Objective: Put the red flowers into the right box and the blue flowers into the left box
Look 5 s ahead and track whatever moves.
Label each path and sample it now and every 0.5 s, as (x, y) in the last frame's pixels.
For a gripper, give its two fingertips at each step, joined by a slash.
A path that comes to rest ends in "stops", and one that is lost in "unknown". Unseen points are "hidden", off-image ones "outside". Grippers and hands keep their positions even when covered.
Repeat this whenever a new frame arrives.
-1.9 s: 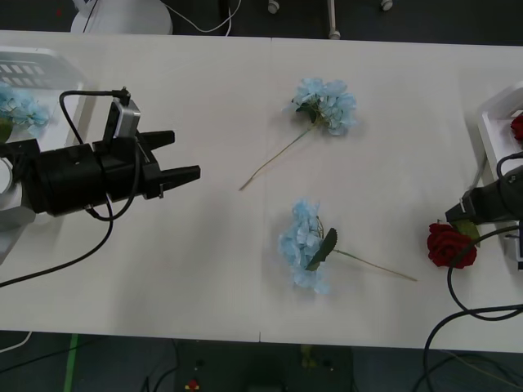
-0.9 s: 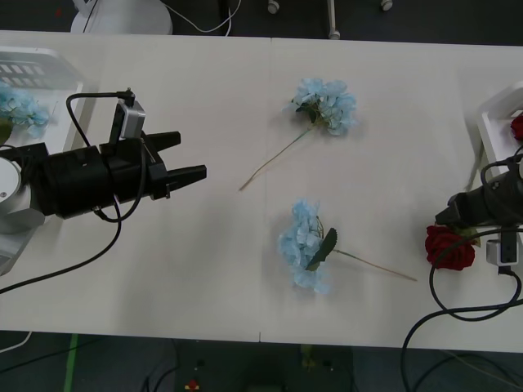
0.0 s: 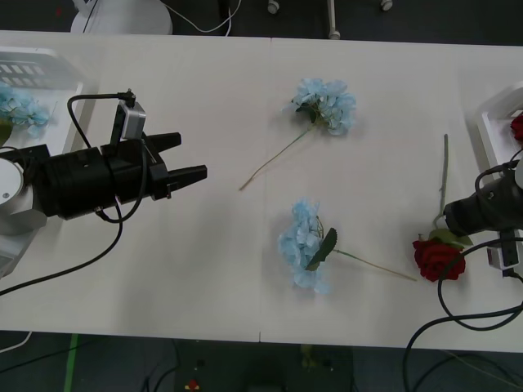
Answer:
red rose: (440, 228) (431, 232) (431, 232) (431, 232) (431, 232) (432, 232) (433, 231) (436, 225) (446, 195) (456, 165) hidden
robot's right gripper: (453, 221)/(450, 222) (440, 222)/(428, 227) (472, 214)/(442, 229) (473, 197)/(435, 207) (457, 221)/(418, 230) (453, 226)/(415, 236) (452, 231)/(414, 240) (436, 237)/(432, 238) (427, 236)/(427, 236) (447, 175)/(447, 175) outside

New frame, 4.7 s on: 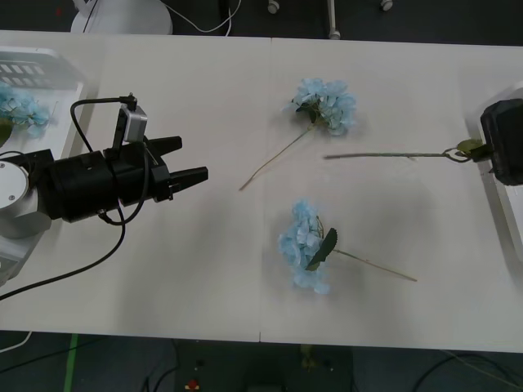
red rose: (460, 153) hidden hidden hidden hidden hidden (513, 155) hidden hidden (513, 155) (513, 155)
robot's right gripper: (478, 154)/(478, 155) outside outside outside outside outside outside (465, 145)/(481, 107) (408, 225)/(427, 185) (373, 269)/(390, 226) (346, 277)/(363, 236)

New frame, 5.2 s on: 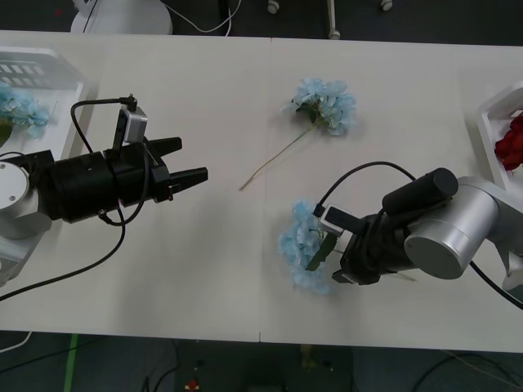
blue hydrangea: (324, 248) (324, 248) (326, 240) (328, 231) (355, 170) (384, 94) (301, 39) (214, 39) (180, 34) (176, 35) (173, 36)
robot's left gripper: (205, 171)/(183, 144) (205, 171)/(183, 144) (205, 171)/(183, 144) (205, 171)/(183, 144) (205, 171)/(183, 144) (205, 171)/(183, 144) (205, 171)/(183, 144) (205, 171)/(183, 144) (205, 171)/(183, 144) (197, 192)/(181, 168) (193, 161)/(182, 147)
robot's right gripper: (336, 275)/(354, 236) (335, 268)/(353, 230) (335, 258)/(346, 236) (339, 238)/(340, 238) (362, 186)/(362, 186) (375, 120)/(375, 120) (287, 67)/(287, 67) (206, 67)/(206, 67) (169, 63)/(169, 62) (164, 66)/(164, 66) (164, 66)/(165, 65)

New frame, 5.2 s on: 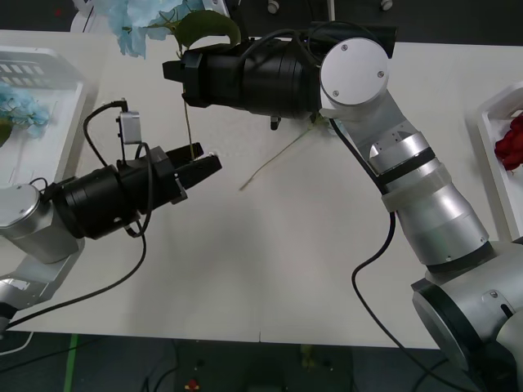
blue hydrangea: (172, 37) (172, 37) (164, 35) (124, 30) (59, 35) (3, 45) hidden (29, 109) stops
robot's left gripper: (216, 159)/(201, 148) (233, 147)/(228, 144) (230, 144)/(229, 143) (186, 129)/(186, 129) (61, 136)/(60, 136) outside outside outside (55, 110)/(32, 113) (128, 142)/(113, 126) (169, 162)/(151, 141)
robot's right gripper: (164, 66)/(165, 65) (164, 65)/(165, 65) (163, 65)/(166, 64) (154, 71)/(186, 61) (204, 68)/(236, 79) (253, 68)/(284, 90) (283, 90)/(314, 109) (289, 124)/(323, 142) (274, 129)/(309, 150) (278, 134)/(313, 153) (287, 144)/(300, 151)

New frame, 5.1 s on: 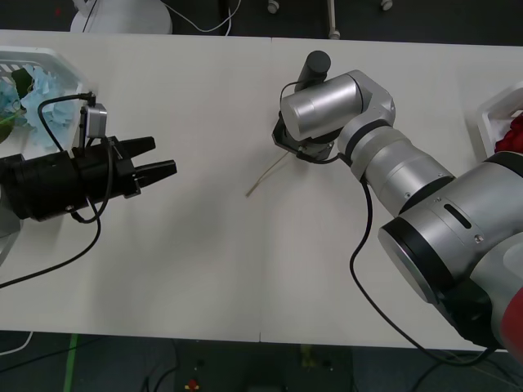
blue hydrangea: (311, 122) (305, 125) (279, 53) (238, 29) (188, 36) (137, 42) (133, 40) (79, 45) (26, 46) hidden hidden
robot's left gripper: (174, 164)/(156, 143) (175, 164)/(157, 143) (178, 161)/(161, 142) (191, 157)/(174, 142) (234, 161)/(216, 150) (247, 143)/(238, 140) (242, 141)/(241, 141) (217, 132)/(217, 132) (105, 130)/(105, 130) (9, 133)/(9, 133) outside
robot's right gripper: (291, 145)/(298, 149) (291, 146)/(291, 146) (276, 51)/(276, 51) (246, 58)/(247, 58) (197, 68)/(197, 68) (158, 77)/(158, 77) (158, 78)/(158, 77) (144, 72)/(170, 69) (158, 72)/(193, 69) (293, 118)/(305, 84) (359, 135)/(359, 90)

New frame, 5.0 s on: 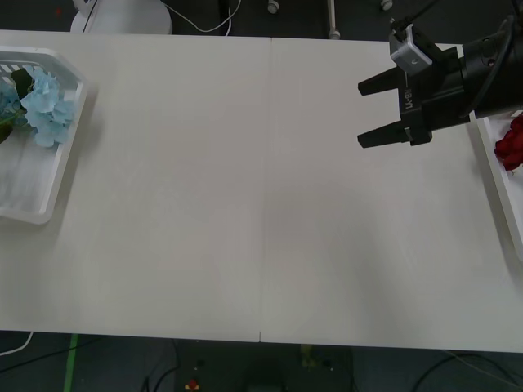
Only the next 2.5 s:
robot's left gripper: outside outside (14, 82)/outside (119, 98)/(102, 88) (209, 136)/(189, 107) (222, 160)/(205, 125)

